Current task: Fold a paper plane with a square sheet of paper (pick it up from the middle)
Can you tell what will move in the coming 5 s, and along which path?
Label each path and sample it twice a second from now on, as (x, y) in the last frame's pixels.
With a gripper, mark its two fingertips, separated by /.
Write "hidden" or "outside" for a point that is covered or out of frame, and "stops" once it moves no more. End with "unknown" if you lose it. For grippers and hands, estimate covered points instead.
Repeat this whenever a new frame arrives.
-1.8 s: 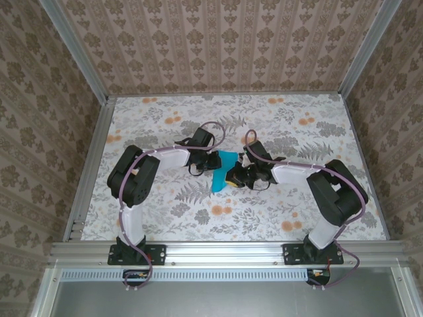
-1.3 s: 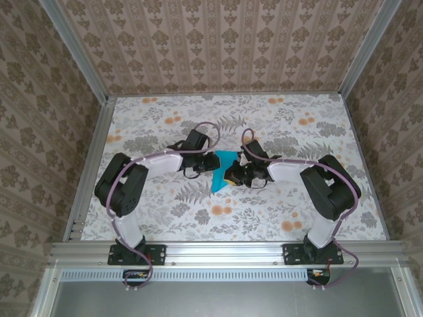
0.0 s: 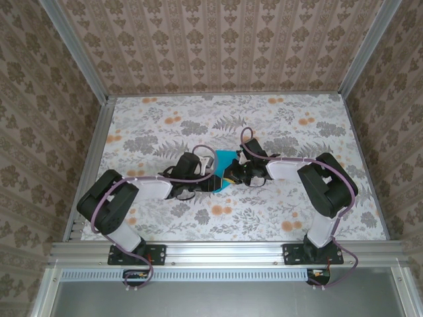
robot's left gripper: (216, 183)/(221, 183) (219, 188)/(222, 188) (222, 187)/(222, 187) (220, 187)/(220, 187) (214, 185)/(214, 185) (212, 183)/(212, 183) (211, 183)/(211, 183) (206, 176)/(210, 176) (216, 173)/(217, 172) stops
robot's right gripper: (224, 178)/(225, 178) (224, 177)/(225, 177) (224, 174)/(225, 175) (228, 171)/(237, 173) (218, 174)/(227, 172) (214, 176)/(220, 173) (216, 178)/(217, 177) (218, 177)/(218, 177) (223, 183)/(223, 183) (223, 181)/(224, 181) (222, 177)/(223, 177)

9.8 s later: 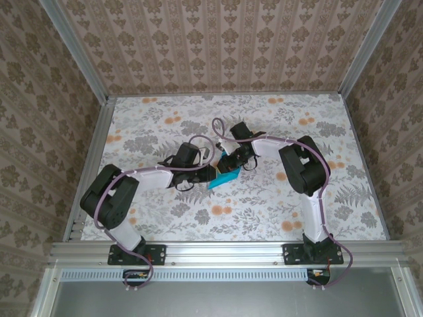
robot's right gripper: (218, 171)/(219, 171) (218, 171)/(219, 171) (217, 171)/(219, 171) (224, 157)/(232, 156) (228, 172)/(231, 173) (221, 179)/(223, 180) (221, 180)/(223, 180) (220, 174)/(222, 175) (223, 175)/(224, 176) (225, 175)/(227, 176) (227, 176)/(228, 177)

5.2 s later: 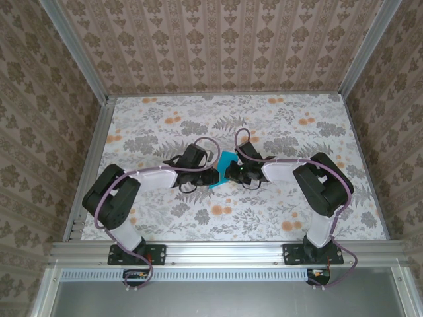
robot's left gripper: (214, 179)/(218, 179) (217, 183)/(220, 183) (215, 184)/(217, 184) (212, 184)/(214, 184) (211, 186)/(211, 186) (211, 186)/(211, 186) (211, 186)/(211, 186) (211, 186)/(211, 186) (211, 186)/(211, 186) stops
robot's right gripper: (227, 176)/(228, 177) (227, 176)/(228, 177) (227, 176)/(228, 177) (227, 176)/(229, 177) (229, 171)/(231, 172) (218, 176)/(219, 176) (219, 181)/(219, 182) (235, 172)/(236, 172) (230, 170)/(231, 171) (224, 181)/(224, 181) (234, 167)/(234, 168)

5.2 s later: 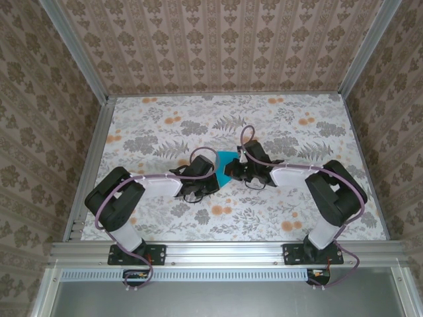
turquoise folded paper: (225, 167) (224, 167) (223, 167) (222, 168) (221, 168) (221, 167) (221, 167) (221, 167) (223, 165) (230, 159) (232, 160)
robot's left gripper: (216, 188)/(216, 188) (216, 188)/(216, 188) (216, 191)/(216, 191) (211, 196)/(212, 196) (208, 175)/(212, 173) (217, 175)/(219, 174) (215, 175)/(216, 175) (213, 175)/(213, 175) (213, 175)/(213, 174) (203, 168)/(215, 167) (182, 160)/(202, 159)
robot's right gripper: (225, 172)/(225, 172) (222, 180)/(223, 180) (222, 179)/(222, 179) (222, 179)/(222, 179) (229, 159)/(236, 162) (237, 162)/(245, 167) (233, 167)/(241, 172) (226, 168)/(232, 171) (226, 170)/(228, 171) (235, 160)/(235, 160) (231, 156)/(231, 156)

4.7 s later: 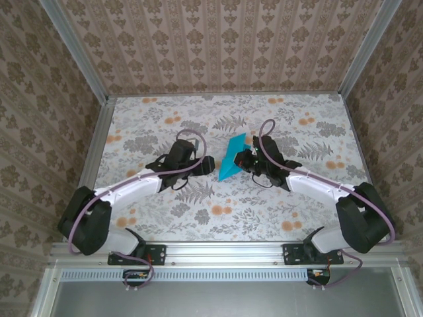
turquoise folded paper: (233, 157) (231, 163) (230, 167) (231, 168) (231, 168) (231, 168) (231, 169) stops
robot's left gripper: (195, 164)/(211, 163) (182, 158)/(203, 160) (195, 162)/(213, 175) (209, 167)/(219, 179) (214, 172)/(220, 180) (216, 174)/(218, 177) (216, 175)/(217, 176) (220, 174)/(221, 175) (222, 178)/(223, 178) stops
robot's right gripper: (235, 159)/(235, 159) (227, 159)/(227, 159) (228, 166)/(228, 166) (228, 170)/(228, 170) (228, 172)/(228, 172) (224, 168)/(228, 175) (232, 158)/(241, 167) (228, 164)/(236, 170) stops

